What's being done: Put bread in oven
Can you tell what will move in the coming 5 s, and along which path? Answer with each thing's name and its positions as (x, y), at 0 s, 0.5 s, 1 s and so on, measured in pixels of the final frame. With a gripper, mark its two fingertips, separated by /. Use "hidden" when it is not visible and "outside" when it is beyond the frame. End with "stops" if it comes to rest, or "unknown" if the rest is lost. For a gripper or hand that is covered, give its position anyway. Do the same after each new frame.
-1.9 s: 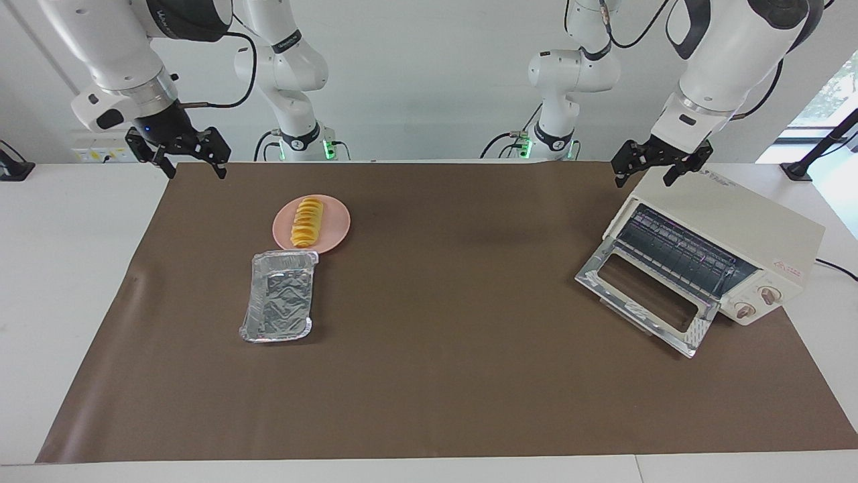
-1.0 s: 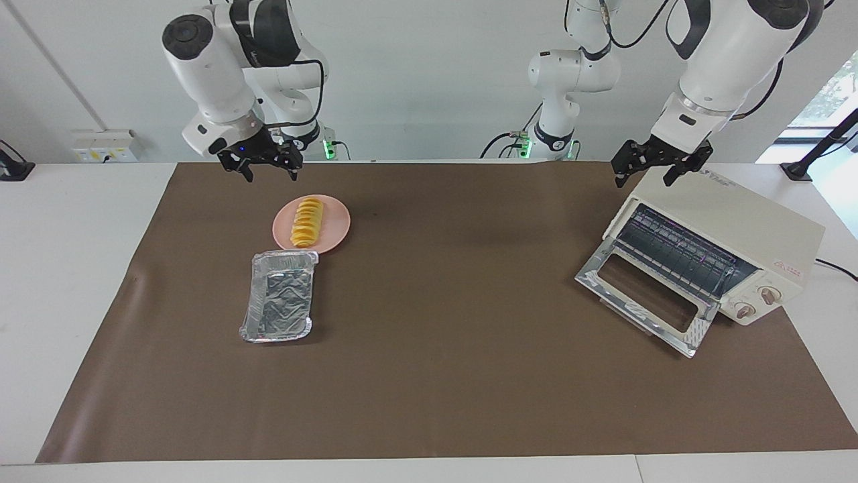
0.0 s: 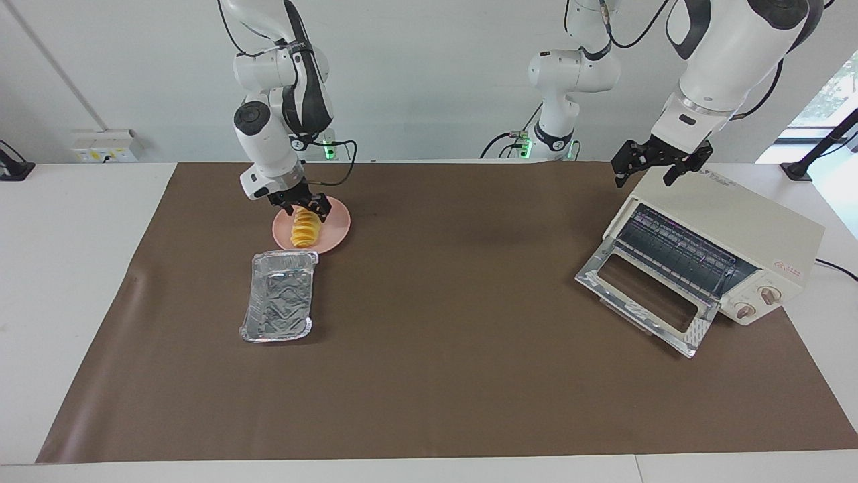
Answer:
yellow ridged bread: (307, 221) (308, 218) (312, 203) (294, 220) (287, 272) (290, 293) (294, 299) stops
robot's right gripper: (292, 213)/(322, 219) (299, 222)/(318, 226) (310, 205)/(315, 206) (294, 217)/(298, 217) (286, 272)/(290, 273) (287, 291)/(291, 291) (291, 298)/(296, 298) (275, 301)/(304, 302) (236, 297)/(275, 295) (243, 292)/(272, 291) (254, 291)/(256, 291)

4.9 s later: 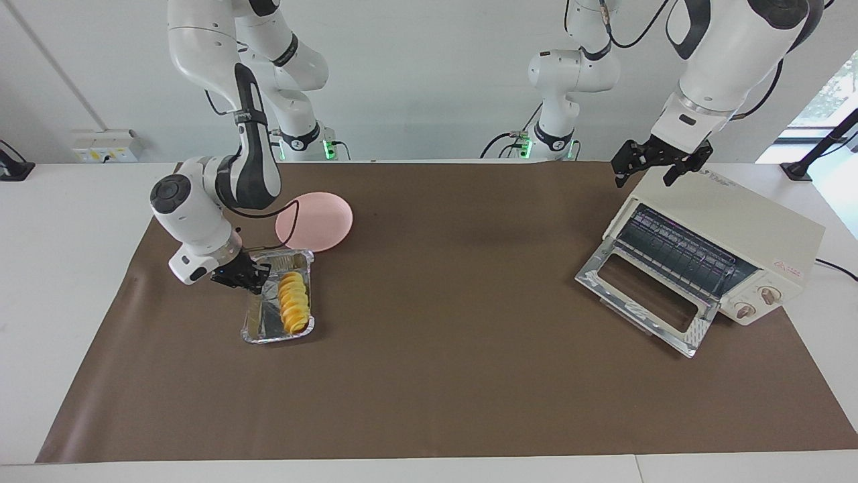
yellow ridged bread: (294, 302) (309, 312) (381, 307) (422, 312) (443, 316) stops
aluminium foil tray: (279, 297) (294, 303) (366, 298) (408, 303) (432, 307) stops
robot's left gripper: (622, 184)/(667, 182) (622, 184)/(667, 182) (622, 184)/(667, 182) (622, 184)/(667, 182) (622, 184)/(667, 182) (622, 184)/(667, 182) (622, 184)/(667, 182) (623, 182)/(667, 180) (613, 181)/(657, 181) (495, 205)/(538, 212) (414, 254)/(455, 257)
robot's right gripper: (252, 291)/(259, 290) (265, 291)/(266, 291) (339, 286)/(339, 286) (409, 287)/(410, 287) (405, 295)/(406, 295) (360, 279)/(387, 279) (246, 216)/(290, 213) (189, 180)/(235, 178) (184, 179)/(231, 179) stops

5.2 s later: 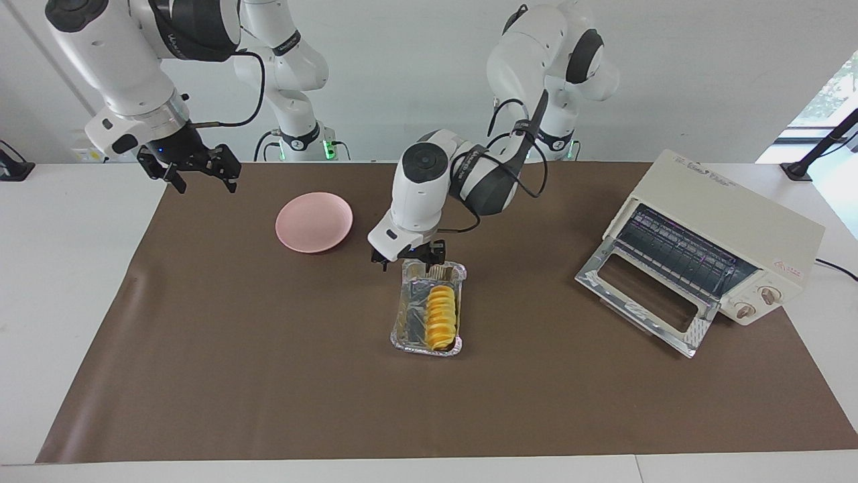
yellow ridged bread: (440, 317) (440, 317) (440, 317) (440, 317) (445, 313) (530, 303) (612, 296) (654, 286) (679, 269) (683, 262) (688, 255)
aluminium foil tray: (429, 307) (429, 307) (429, 307) (429, 307) (436, 303) (521, 298) (602, 297) (643, 289) (669, 275) (675, 268) (682, 260)
robot's left gripper: (387, 268)/(426, 269) (378, 277)/(415, 278) (377, 283)/(413, 282) (388, 288)/(407, 286) (407, 284)/(407, 284) (477, 281)/(477, 280) (550, 288)/(551, 288) (591, 290)/(592, 289) (621, 282)/(621, 282) (634, 274)/(635, 273) (644, 267)/(644, 267)

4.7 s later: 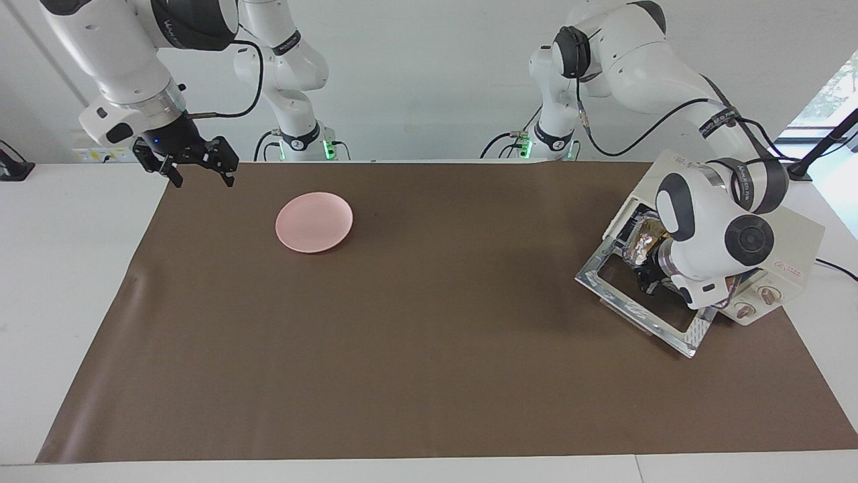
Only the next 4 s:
robot's left gripper: (640, 272)/(640, 271) (647, 264)/(647, 263) (648, 260)/(648, 260) (642, 270)/(656, 248) (629, 287)/(655, 261) (634, 248)/(671, 234) (638, 193)/(677, 188) (645, 174)/(685, 173) (646, 171)/(688, 174)

